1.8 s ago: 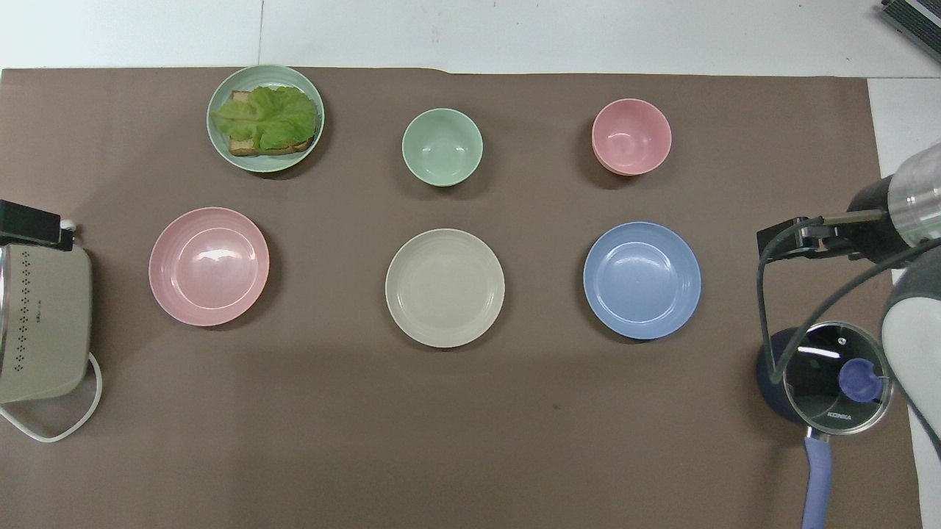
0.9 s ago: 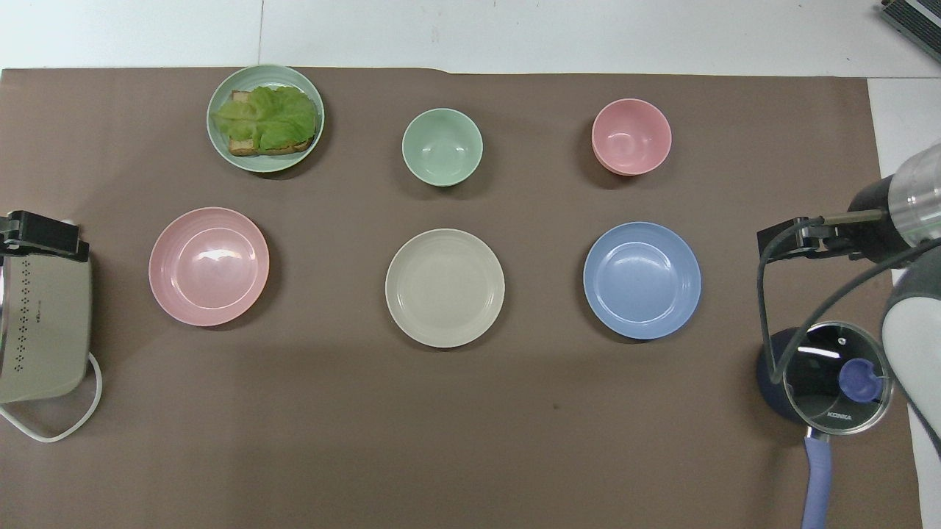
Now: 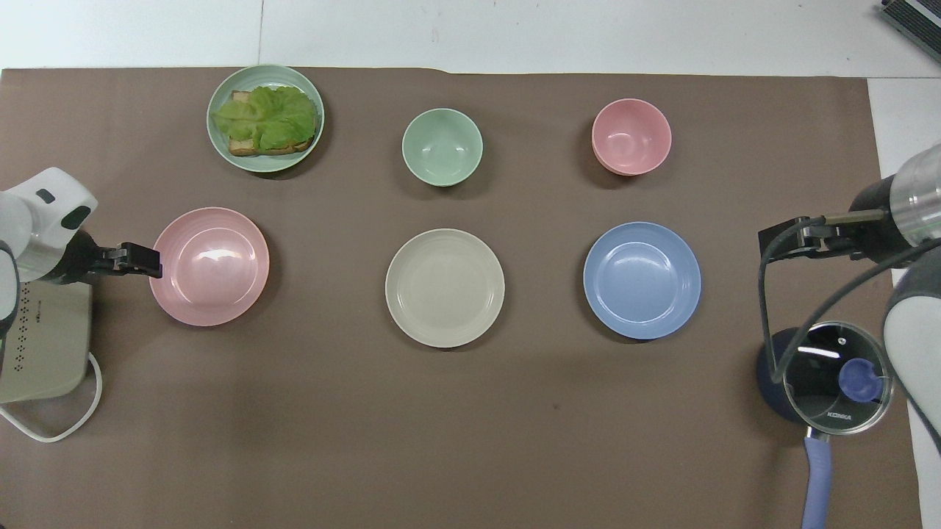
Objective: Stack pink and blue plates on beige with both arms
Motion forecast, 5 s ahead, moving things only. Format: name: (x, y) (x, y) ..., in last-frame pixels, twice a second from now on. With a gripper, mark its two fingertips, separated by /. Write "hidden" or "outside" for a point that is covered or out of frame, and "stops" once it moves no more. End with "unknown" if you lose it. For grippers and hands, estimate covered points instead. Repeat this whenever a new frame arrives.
pink plate: (209, 266) (209, 266) (209, 266) (219, 263) (256, 258) (335, 264) (405, 289) (438, 293) (444, 288) stops
robot's left gripper: (155, 270)/(96, 277) (177, 275)/(124, 286) (187, 282)/(150, 293) (164, 278)/(160, 279) (166, 273)/(163, 274) (281, 279)/(278, 280) (359, 305)/(356, 306) (381, 305)/(348, 311) (339, 277)/(285, 292) (183, 219)/(119, 227) (137, 205)/(62, 210)
robot's right gripper: (847, 250)/(764, 253) (847, 250)/(765, 253) (847, 250)/(765, 253) (847, 250)/(765, 253) (847, 250)/(765, 253) (849, 250)/(766, 253) (852, 244)/(770, 246) (820, 223)/(746, 226) (748, 226)/(689, 230) (724, 256)/(673, 259) (714, 267)/(678, 269)

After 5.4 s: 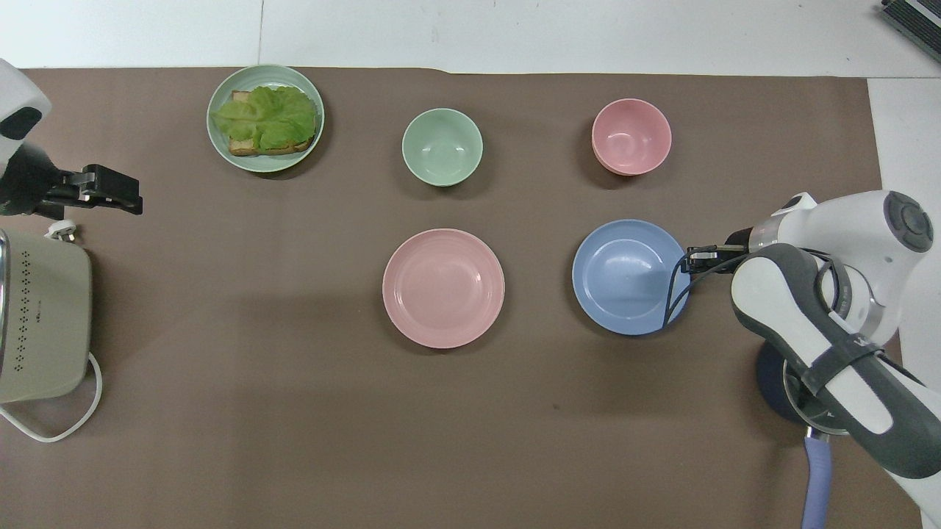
blue plate: (631, 276) (621, 262) (569, 267) (490, 281) (462, 286) (445, 287) stops
robot's right gripper: (686, 267)/(681, 266) (679, 266)/(677, 266) (623, 265)/(621, 265) (551, 281)/(548, 281) (524, 284)/(522, 284) (504, 289)/(502, 289) (505, 285)/(503, 284) (509, 284)/(498, 283) (529, 269)/(490, 266) (656, 248)/(596, 241) (816, 260)/(736, 253)

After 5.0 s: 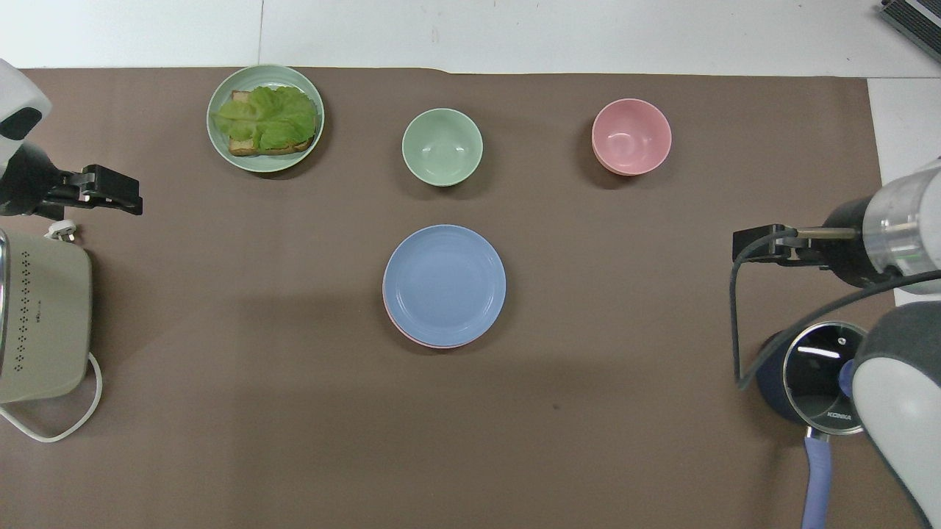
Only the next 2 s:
robot's right gripper: (817, 260)/(737, 253) (869, 255)/(780, 255) (868, 251)/(780, 252) (882, 252)/(796, 250) (885, 258)/(798, 255)

